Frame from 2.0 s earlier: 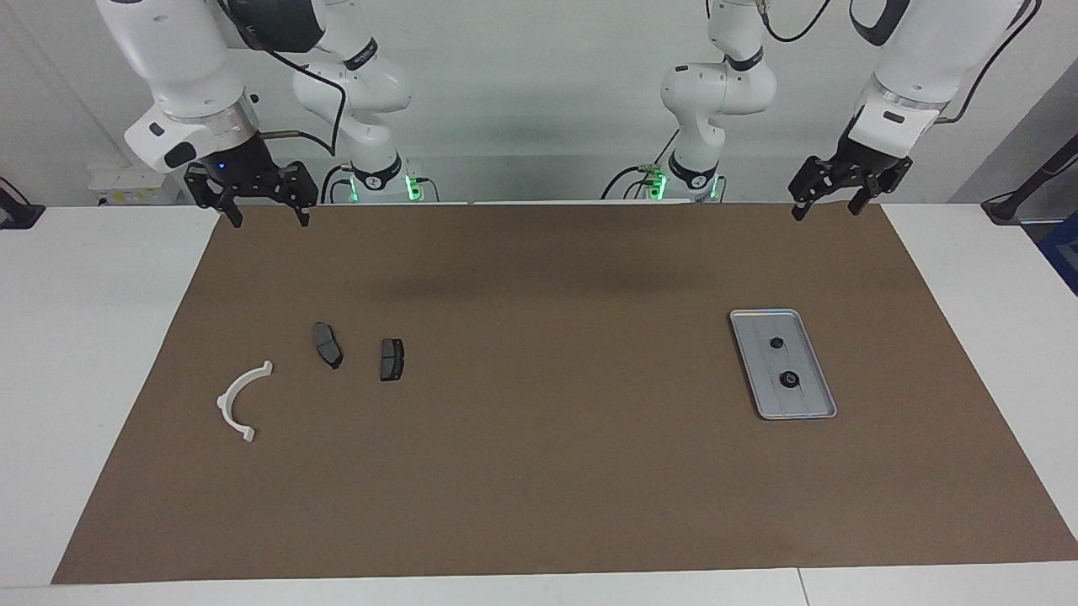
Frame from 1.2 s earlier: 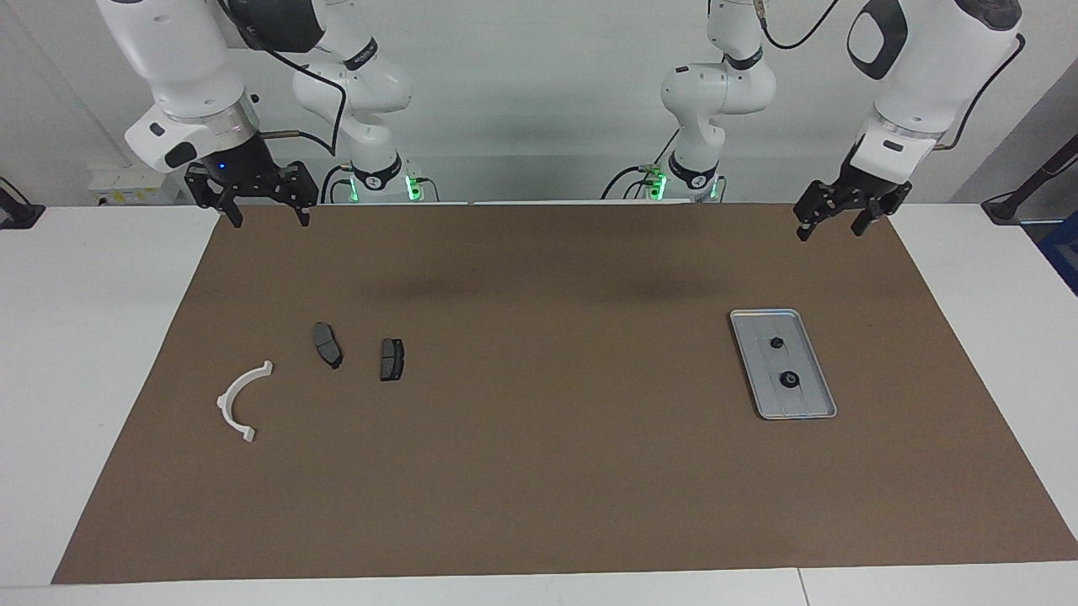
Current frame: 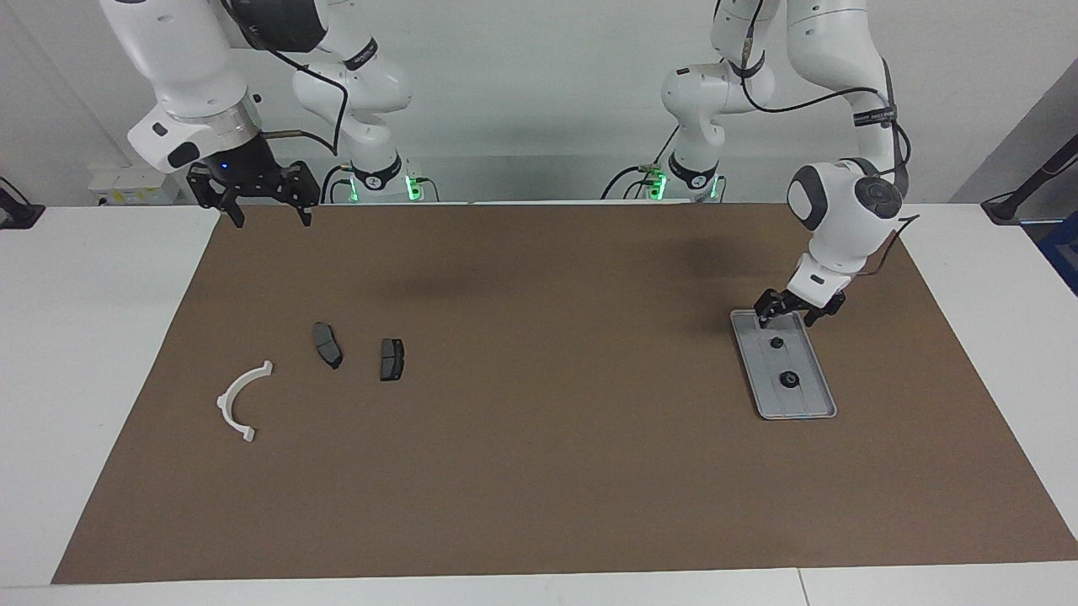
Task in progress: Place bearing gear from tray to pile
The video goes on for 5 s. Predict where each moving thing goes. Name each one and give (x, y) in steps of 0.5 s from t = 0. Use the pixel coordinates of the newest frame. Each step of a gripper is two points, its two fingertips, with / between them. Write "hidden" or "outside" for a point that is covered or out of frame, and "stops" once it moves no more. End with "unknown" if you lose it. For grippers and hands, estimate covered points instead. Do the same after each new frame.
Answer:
small black bearing gear: (776, 342) (776, 342) (776, 342) (776, 337) (696, 326) (596, 322) (576, 340) stops
robot's left gripper: (765, 327)/(807, 324) (753, 339)/(795, 338) (758, 343)/(789, 342) (769, 343)/(780, 343) (705, 326)/(716, 323) (584, 329)/(594, 324) (572, 345)/(581, 341) (569, 349)/(599, 334) (726, 299)/(773, 290) (793, 355)/(841, 350) (782, 378)/(828, 375)
robot's right gripper: (243, 223)/(305, 222) (241, 223)/(303, 222) (241, 223)/(303, 222) (242, 223)/(304, 222) (242, 223)/(304, 222) (242, 223)/(304, 222) (242, 223)/(304, 222) (271, 235)/(331, 237) (389, 264)/(439, 274) (518, 298)/(560, 315) (566, 324)/(603, 345)

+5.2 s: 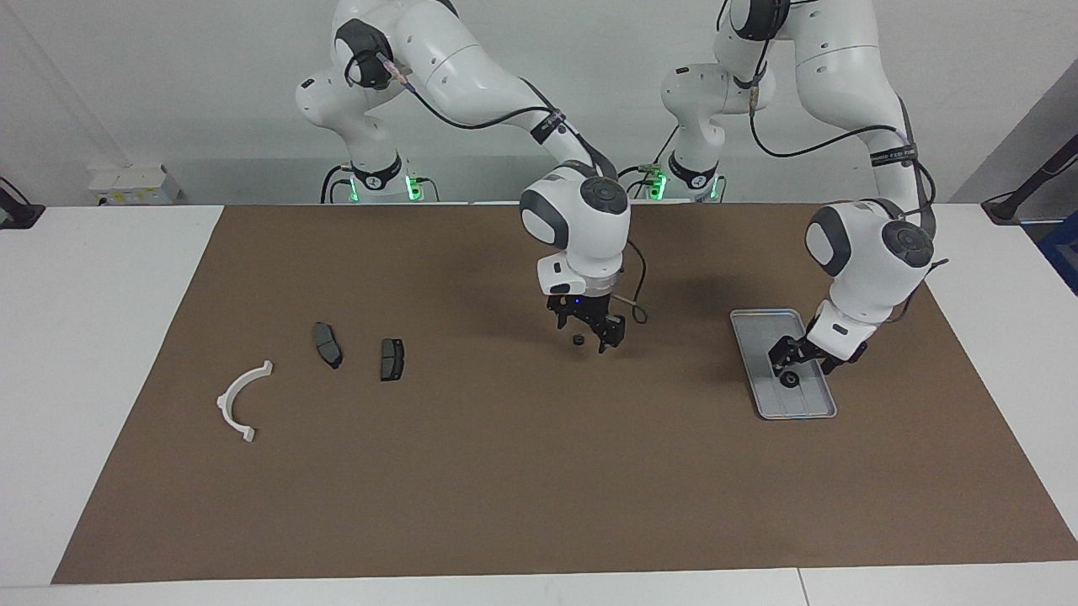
small black bearing gear: (578, 340) (578, 340) (578, 340) (578, 340) (544, 340) (415, 342) (333, 388) (323, 419) stops
large black bearing gear: (788, 379) (788, 379) (788, 379) (788, 379) (788, 374) (759, 352) (587, 328) (562, 349) stops
robot's left gripper: (781, 374)/(825, 371) (772, 371)/(816, 369) (772, 375)/(815, 373) (778, 380)/(803, 379) (785, 378)/(802, 377) (755, 356)/(772, 352) (567, 326)/(583, 321) (555, 355)/(570, 350) (558, 358)/(573, 353) (563, 357)/(599, 343) (743, 343)/(792, 326)
robot's right gripper: (564, 329)/(602, 352) (559, 332)/(595, 354) (566, 334)/(592, 349) (574, 340)/(583, 346) (552, 342)/(562, 347) (402, 341)/(416, 342) (331, 390)/(344, 389) (317, 424)/(330, 422) (315, 430)/(330, 428) (296, 424)/(347, 415) (371, 354)/(424, 356)

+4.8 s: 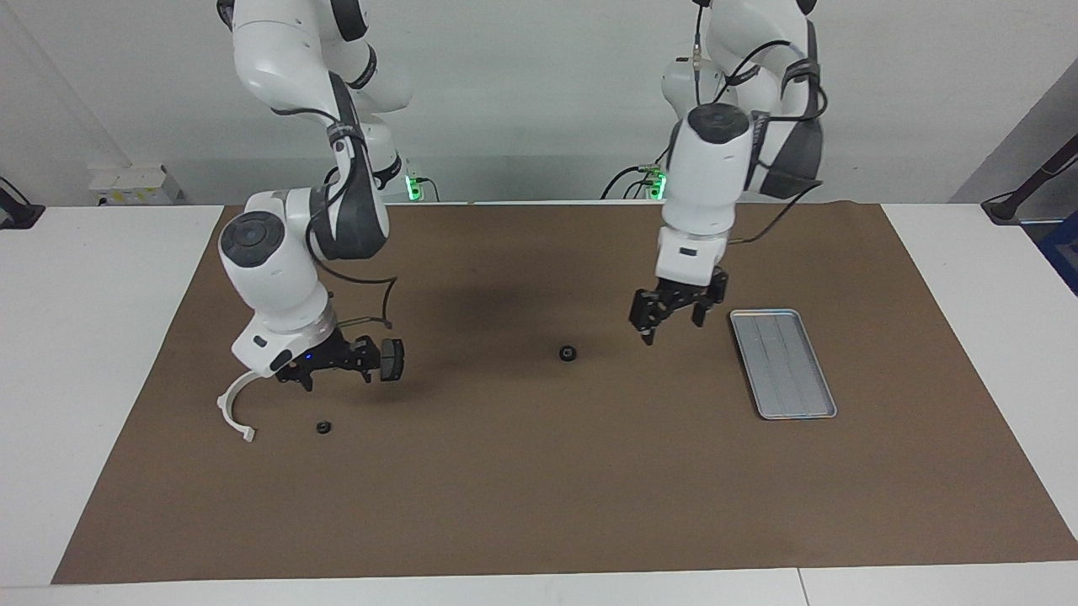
large black bearing gear: (568, 353) (568, 353) (568, 353) (568, 353) (568, 353) (568, 353) (547, 358) (420, 388) (369, 425) (369, 436) (369, 436)
robot's left gripper: (651, 343)/(696, 326) (883, 325)/(939, 308) (875, 225)/(929, 212) (834, 222)/(887, 214) (822, 220)/(875, 214) stops
robot's right gripper: (312, 387)/(366, 380) (472, 316)/(519, 330) (534, 312)/(575, 331) (547, 341)/(585, 361) (549, 345)/(586, 365) (557, 354)/(577, 364) (540, 357)/(555, 366) (408, 390)/(429, 393) (360, 429)/(380, 428) (361, 440)/(380, 440) (340, 439)/(383, 437)

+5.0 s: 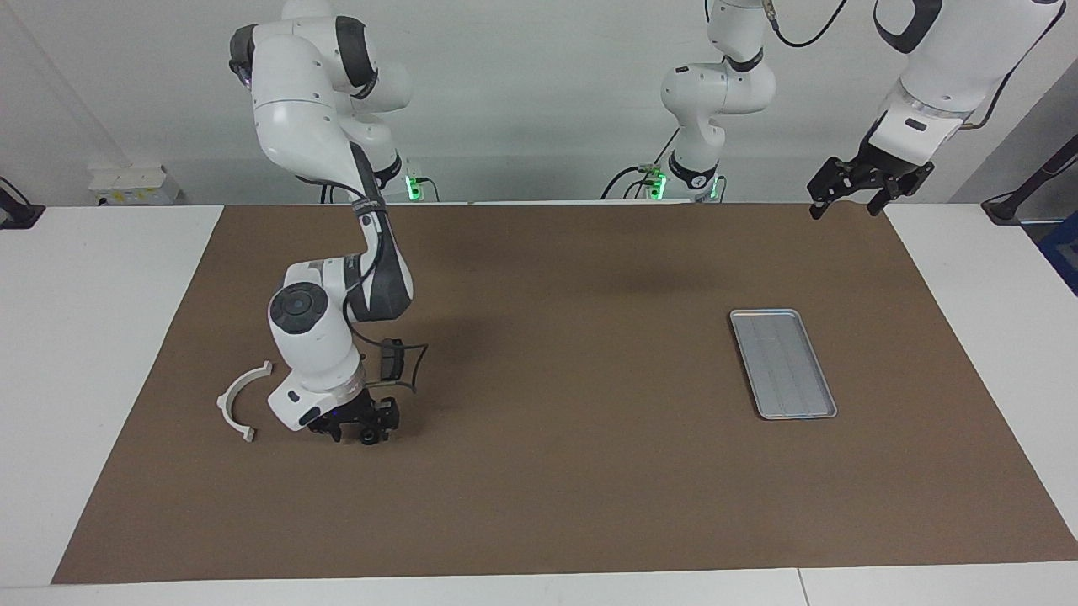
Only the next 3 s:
robot's right gripper: (340, 439)/(383, 437) (313, 423)/(367, 423) (276, 346)/(335, 348) (258, 185)/(319, 189) (261, 175)/(322, 179) (259, 185)/(320, 189) (259, 190)/(320, 193)

